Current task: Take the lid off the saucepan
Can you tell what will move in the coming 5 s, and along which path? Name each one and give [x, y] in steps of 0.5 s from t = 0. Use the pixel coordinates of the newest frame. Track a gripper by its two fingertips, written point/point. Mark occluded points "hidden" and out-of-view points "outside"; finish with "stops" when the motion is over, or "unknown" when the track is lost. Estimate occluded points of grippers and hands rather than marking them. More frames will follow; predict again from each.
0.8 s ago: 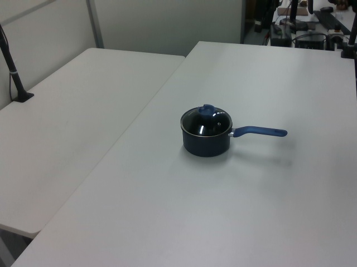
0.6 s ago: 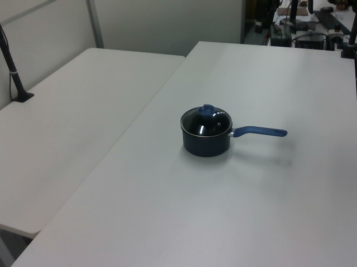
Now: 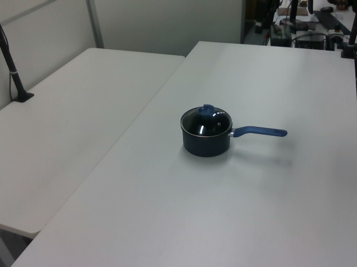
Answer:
glass lid with blue knob: [206, 121] [206, 121] [206, 121] [206, 121] [206, 121] [206, 121] [206, 121] [206, 121] [207, 120] [208, 112] [219, 94]
gripper: [268, 25]/[258, 33] [269, 26]/[259, 35] [269, 27]/[259, 36] [271, 28]/[261, 37] [275, 27]/[267, 36] [253, 45]/[243, 54] [221, 81]/[201, 88] [216, 100]/[193, 107] [217, 113]/[199, 121] [213, 113]/[200, 117] [225, 90]/[213, 96]

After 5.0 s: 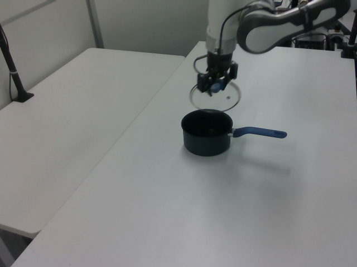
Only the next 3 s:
glass lid with blue knob: [215, 95] [261, 87] [282, 94] [282, 106] [280, 109] stops
gripper: [222, 92]/[210, 97] [268, 77]/[262, 83] [287, 92]/[284, 99] [287, 103]/[283, 110] [281, 79]/[273, 89] [288, 33]/[276, 43] [286, 22]/[275, 31]

